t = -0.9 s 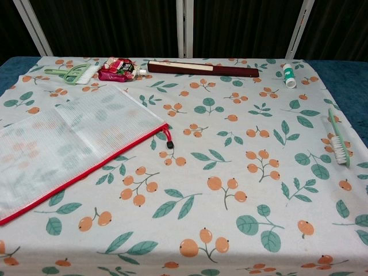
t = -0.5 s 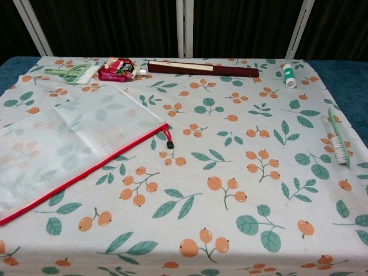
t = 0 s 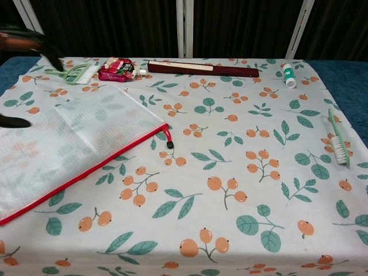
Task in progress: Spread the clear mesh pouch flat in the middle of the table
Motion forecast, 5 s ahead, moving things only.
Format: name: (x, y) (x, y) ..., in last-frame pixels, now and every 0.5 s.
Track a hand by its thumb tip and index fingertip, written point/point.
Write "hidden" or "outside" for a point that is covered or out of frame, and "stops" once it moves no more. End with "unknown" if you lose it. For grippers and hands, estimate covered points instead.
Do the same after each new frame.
clear mesh pouch with red zipper: (67, 144) (67, 144) (67, 144) (67, 144) (67, 144) (66, 144) (59, 140) (41, 138) (34, 139) (32, 141) (31, 142)
left robot hand: (30, 124)/(62, 70) (140, 132)/(163, 108) (156, 138)/(171, 124) (163, 141)/(170, 131) (166, 139)/(167, 132) (167, 132)/(167, 127) (150, 97)/(149, 92) (107, 60)/(99, 55) (72, 53)/(67, 49) (47, 55)/(39, 51) (41, 57)/(38, 50)
right robot hand: outside outside outside outside outside outside outside (289, 62)/(282, 0) (185, 62)/(154, 6) (113, 66)/(75, 34) (80, 70)/(54, 53)

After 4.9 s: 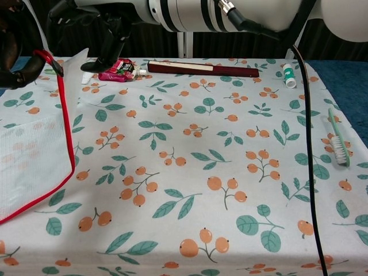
clear mesh pouch with red zipper: (31, 141) (31, 143) (30, 144) (44, 124) (63, 103) (83, 83) (93, 72) (117, 67) (148, 81) (174, 82) (172, 105)
left robot hand: (42, 57)/(39, 51) (36, 56)/(35, 49) (30, 57)/(29, 51) (26, 62)/(20, 58) (30, 70)/(23, 66) (45, 83)/(40, 78) (54, 95)/(49, 91) (59, 127)/(56, 123) (62, 143)/(60, 138) (50, 141)/(47, 137) (43, 139)/(46, 112)
right robot hand: (81, 68)/(53, 51) (77, 80)/(58, 65) (67, 83)/(57, 74) (61, 59)/(55, 50) (61, 38)/(57, 29) (68, 24)/(65, 15) (75, 11)/(74, 2) (108, 7)/(105, 0) (163, 35)/(161, 24) (209, 35)/(207, 25) (230, 61)/(227, 54)

